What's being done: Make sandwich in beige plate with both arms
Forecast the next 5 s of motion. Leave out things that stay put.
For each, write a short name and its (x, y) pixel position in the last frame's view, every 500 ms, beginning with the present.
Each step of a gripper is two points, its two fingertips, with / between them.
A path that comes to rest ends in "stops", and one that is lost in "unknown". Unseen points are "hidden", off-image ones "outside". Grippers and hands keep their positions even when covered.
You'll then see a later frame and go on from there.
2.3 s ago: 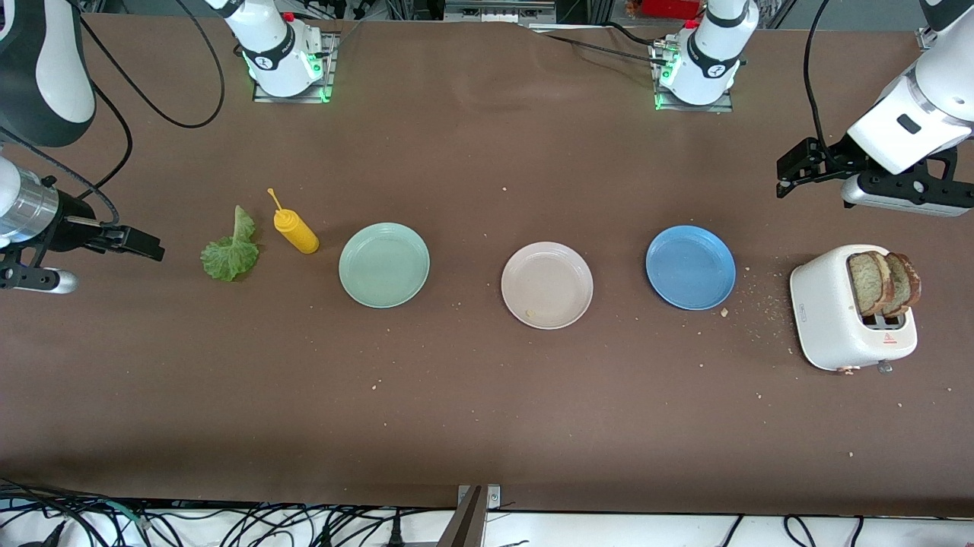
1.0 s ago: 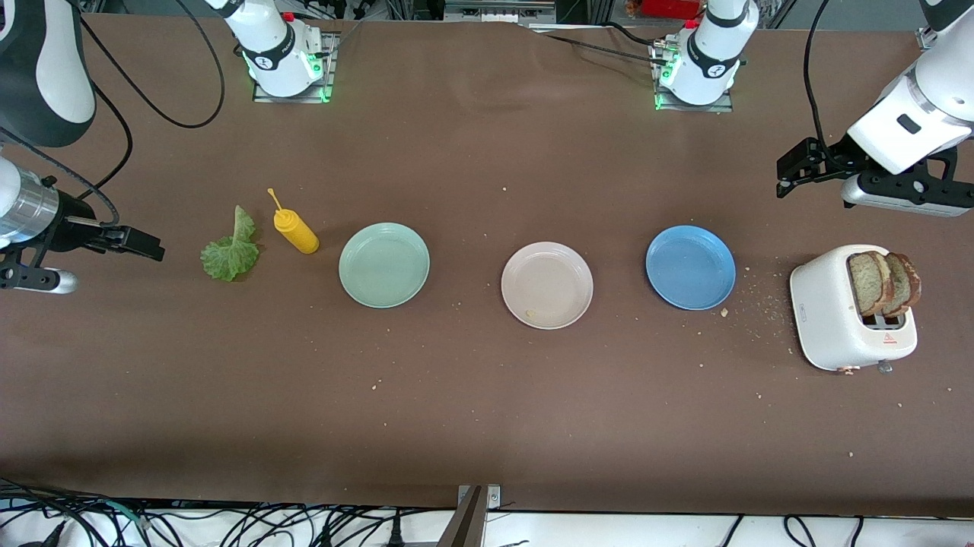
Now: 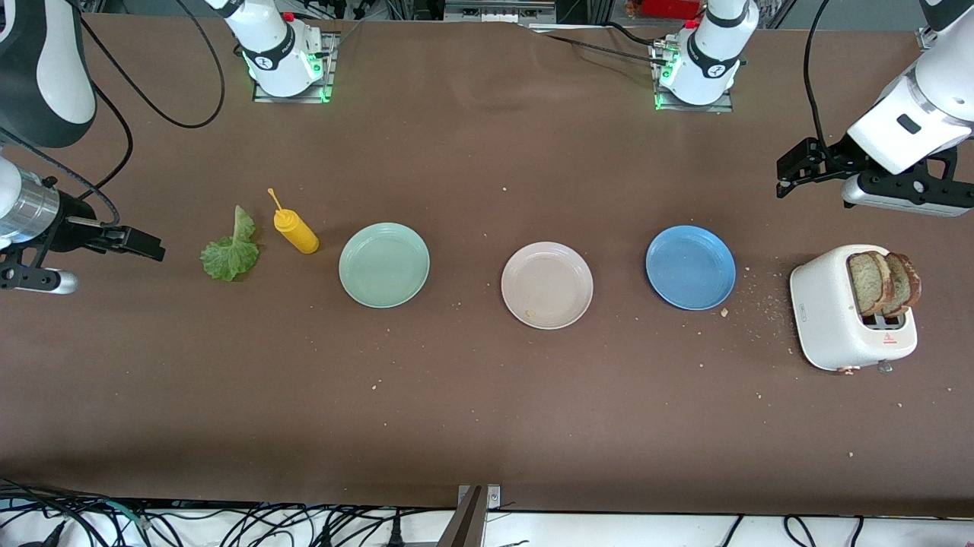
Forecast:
robot's left gripper: (781, 192)/(842, 202) (781, 192)/(843, 202) (782, 192)/(844, 202) (778, 198)/(838, 207) (803, 220)/(860, 224) (869, 260)/(934, 264) (878, 297)/(937, 303) (853, 294)/(904, 297) (858, 284)/(881, 285) (866, 280)/(871, 280) (876, 276)/(881, 276)

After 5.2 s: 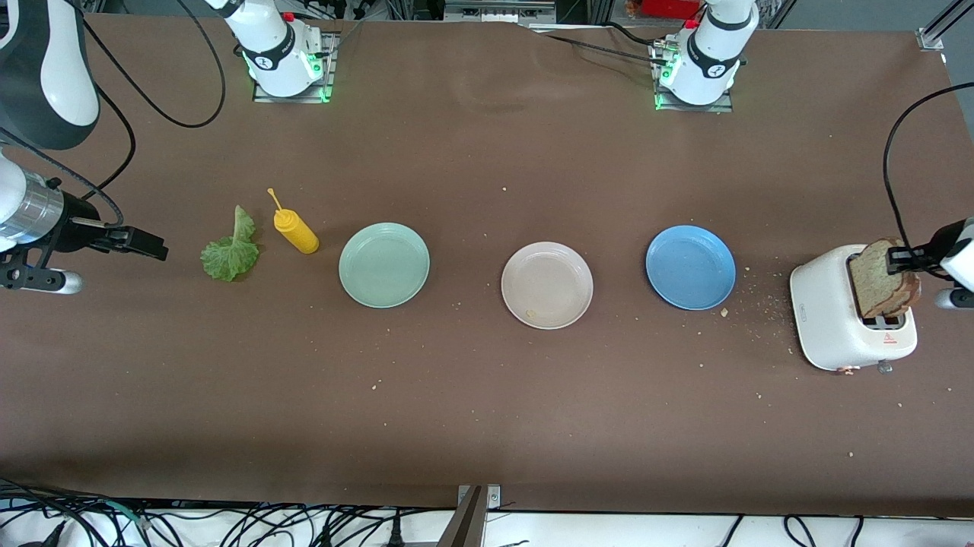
bread slice: (874, 278) (882, 267) (840, 265) (775, 274) (696, 289) (618, 305) (576, 319) (568, 309) (564, 295) stops
robot's left gripper: (889, 268)/(894, 268) (901, 257)/(906, 257) (863, 254)/(869, 255) (794, 250)/(799, 251) (694, 266)/(697, 268) (631, 299)/(633, 299) (590, 320)/(591, 320) (580, 289)/(581, 290) (575, 286)/(581, 293) (581, 281)/(595, 297) (601, 272)/(626, 292)
robot's right gripper: (111, 248)/(162, 255) (111, 248)/(162, 255) (111, 247)/(162, 255) (111, 247)/(162, 255) (111, 248)/(162, 255) (111, 247)/(162, 255) (114, 248)/(164, 255) (114, 253)/(163, 253) (137, 259)/(172, 239) (194, 259)/(209, 220) (222, 255)/(231, 214)

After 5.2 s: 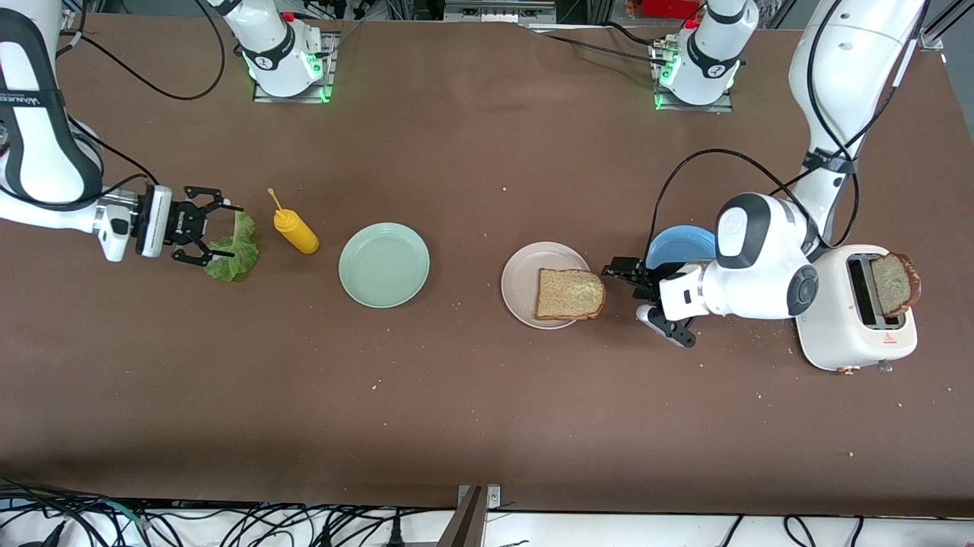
yellow mustard bottle: (295, 229) (295, 229) (295, 229) (295, 229) (295, 229) (295, 230) (292, 247) (306, 276) (343, 294) (395, 290) (436, 272)
robot's left gripper: (606, 271)/(634, 292) (646, 266)/(684, 289) (719, 258)/(771, 279) (785, 270)/(846, 286) (804, 255)/(868, 265) stops
robot's right gripper: (235, 252)/(243, 211) (262, 254)/(268, 215) (271, 256)/(278, 218) (277, 256)/(283, 217) (289, 251)/(293, 212) (300, 250)/(304, 216) (305, 252)/(306, 244) (316, 288)/(316, 286) (339, 305)/(340, 304) (382, 297)/(383, 296) (427, 284)/(427, 283)

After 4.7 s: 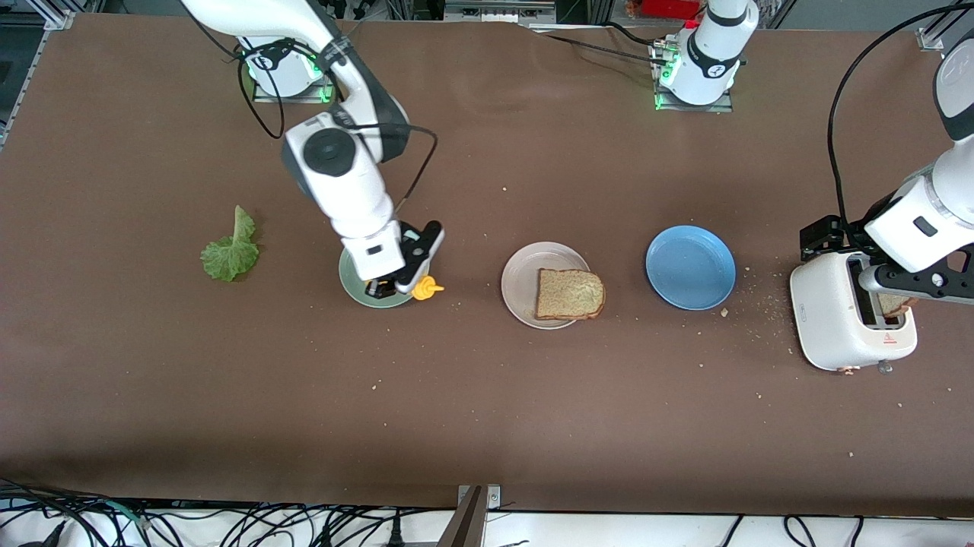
yellow mustard bottle: (417, 286) (448, 264) (474, 242) (485, 240) (474, 256) (442, 271) (363, 282) (300, 287) (283, 269) (266, 252) (279, 240)
robot's right gripper: (400, 292)/(401, 291) (444, 275)/(444, 274) (468, 251)/(468, 250) (482, 248)/(482, 248) (474, 268)/(474, 267) (448, 280)/(448, 279) (363, 291)/(364, 289) (282, 290)/(283, 288) (261, 281)/(261, 279) (280, 255)/(279, 254) (293, 239)/(293, 238)

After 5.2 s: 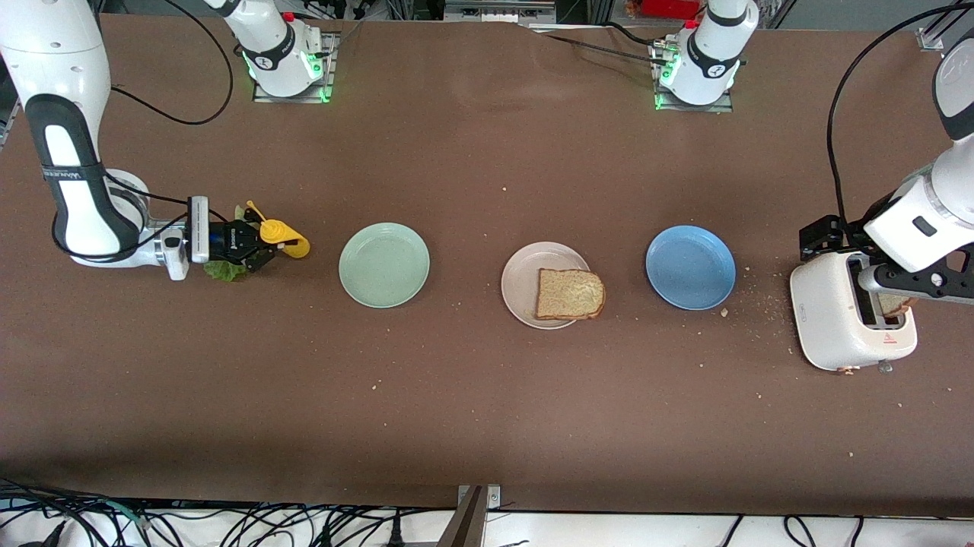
robot's right gripper: (297, 239)/(297, 238) (303, 243)/(303, 242) (304, 254)/(304, 241) (265, 275)/(267, 237) (194, 283)/(198, 242) (122, 276)/(132, 234) (64, 241)/(103, 213) (106, 229)/(156, 223) (155, 235)/(198, 233) (204, 233)/(243, 232) (212, 237)/(249, 236)

